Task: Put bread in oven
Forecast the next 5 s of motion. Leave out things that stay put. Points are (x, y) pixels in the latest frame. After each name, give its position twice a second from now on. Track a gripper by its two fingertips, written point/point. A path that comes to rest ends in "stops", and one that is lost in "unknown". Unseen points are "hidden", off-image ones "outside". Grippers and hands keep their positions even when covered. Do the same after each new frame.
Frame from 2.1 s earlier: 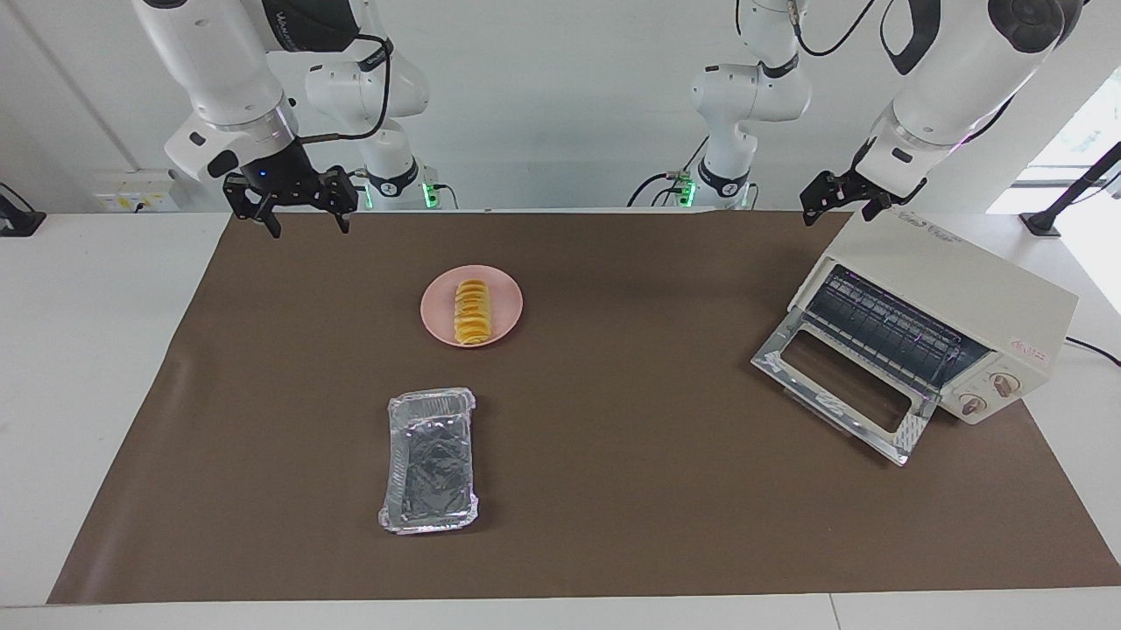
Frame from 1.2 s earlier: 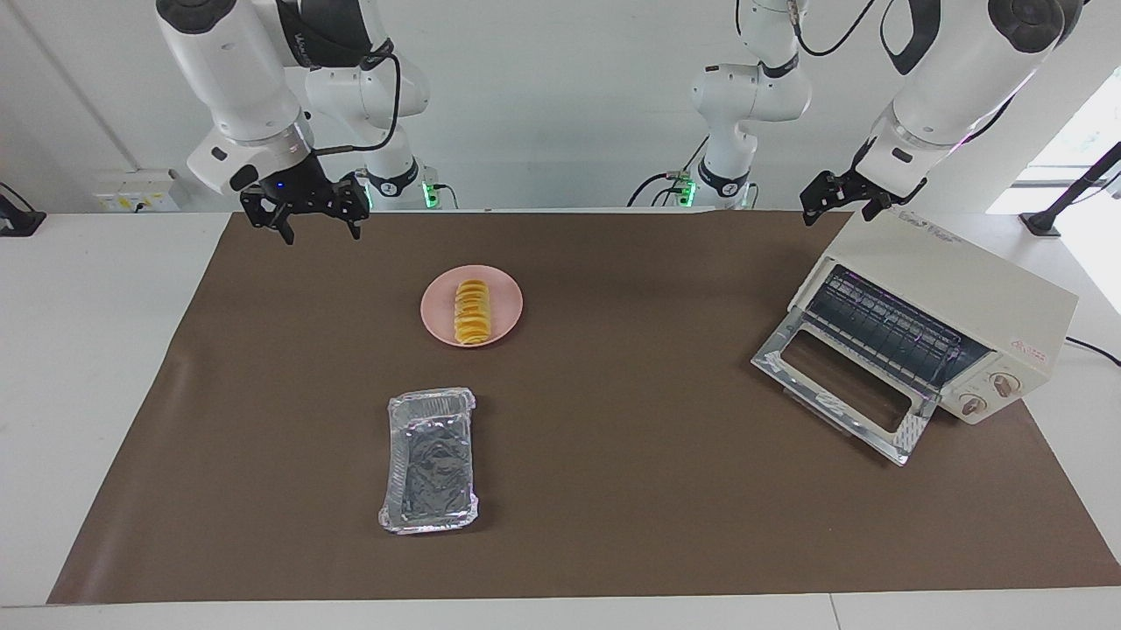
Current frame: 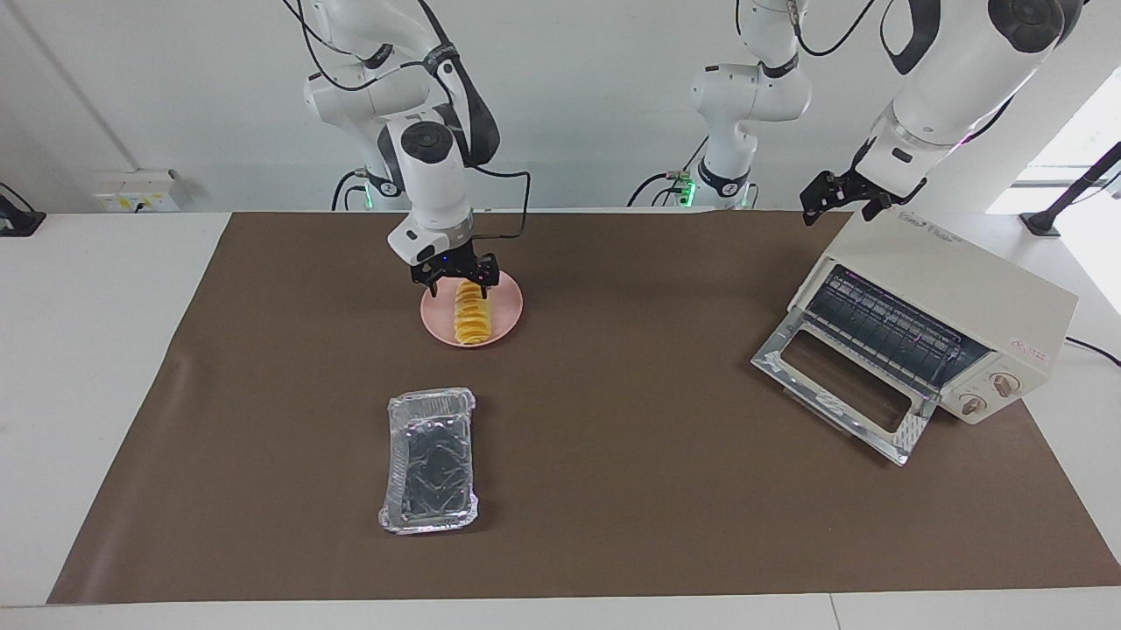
yellow ridged bread: (471, 311) (471, 311) (471, 311) (471, 312) (453, 325) (410, 387) (420, 445) (436, 463) (446, 467) stops
robot's right gripper: (436, 295)/(482, 297) (441, 311)/(485, 313) (457, 322)/(487, 323) (469, 321)/(478, 321) (454, 329)/(462, 329) (394, 394)/(404, 394) (414, 453)/(423, 454) (427, 471)/(436, 471) (441, 476)/(450, 476) (441, 473)/(449, 473) (417, 469)/(460, 467)

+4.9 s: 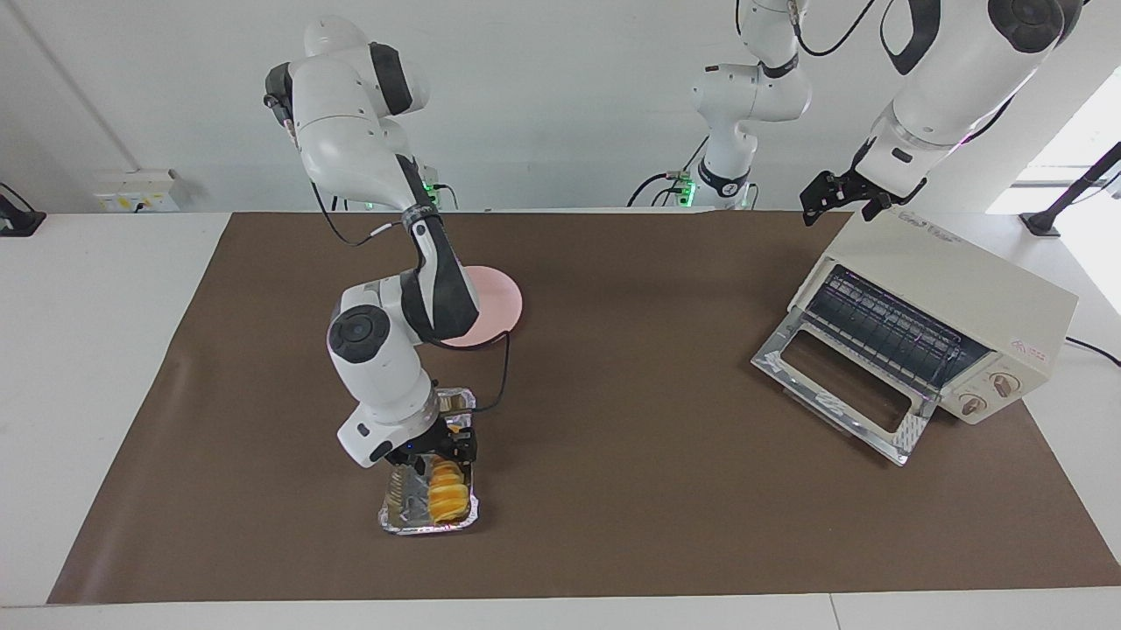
yellow ridged bread: (450, 474) (452, 474) (452, 474) (452, 474) (452, 471) (467, 445) (564, 391) (617, 364) (632, 360) stops
aluminium foil tray: (429, 460) (432, 460) (433, 460) (433, 460) (435, 457) (457, 432) (557, 377) (611, 352) (627, 348) stops
robot's right gripper: (423, 471)/(459, 469) (392, 456)/(446, 454) (367, 467)/(421, 463) (390, 468)/(411, 466) (399, 467)/(400, 467) (402, 427)/(403, 427) (515, 364)/(517, 364) (580, 351)/(581, 351) (589, 353)/(589, 353) (581, 354)/(596, 353) (528, 356)/(576, 358)

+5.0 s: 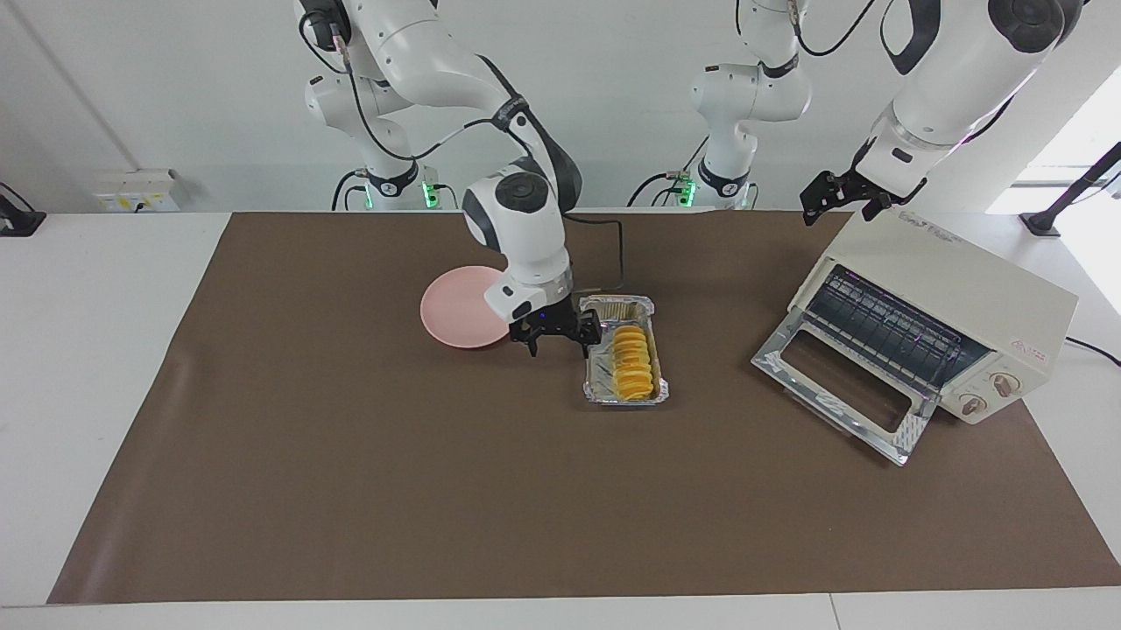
yellow ridged bread: (631, 360) (631, 360) (631, 360) (631, 360) (631, 360) (634, 362) (690, 357) (832, 357) (891, 350) (888, 334) (892, 327)
aluminium foil tray: (624, 350) (624, 350) (624, 350) (624, 350) (624, 350) (627, 350) (685, 348) (821, 352) (878, 345) (883, 330) (885, 326)
robot's left gripper: (812, 220)/(867, 215) (774, 236)/(832, 235) (619, 312)/(672, 310) (563, 349)/(610, 347) (570, 358)/(601, 355) (593, 359)/(594, 359) (654, 355)/(655, 354) (784, 374)/(785, 374) (847, 373)/(848, 372) (859, 356)/(859, 355) (860, 346)/(861, 346)
robot's right gripper: (528, 356)/(577, 358) (359, 375)/(417, 370) (314, 289)/(375, 282) (276, 247)/(337, 241) (269, 245)/(331, 240) stops

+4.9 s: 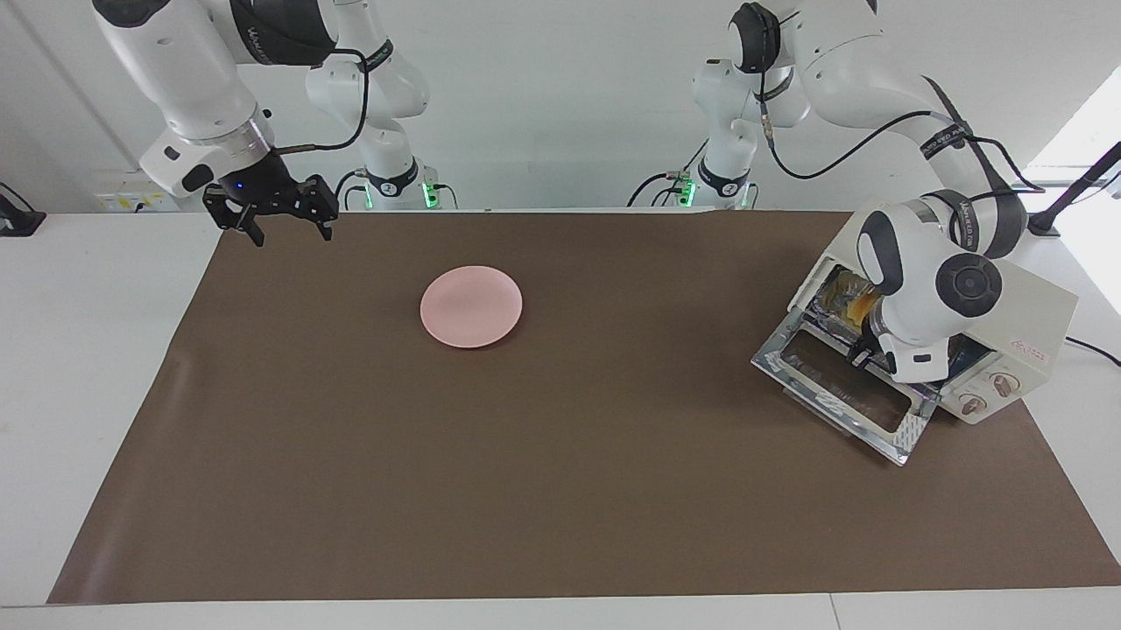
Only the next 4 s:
robot's left gripper: (860, 347)/(861, 346) (857, 352)/(866, 341) (865, 370)/(902, 336) (872, 348)/(917, 318) (859, 262)/(917, 255) (836, 223)/(895, 224) (835, 214)/(894, 215) (827, 211)/(887, 213) (819, 219)/(878, 221)

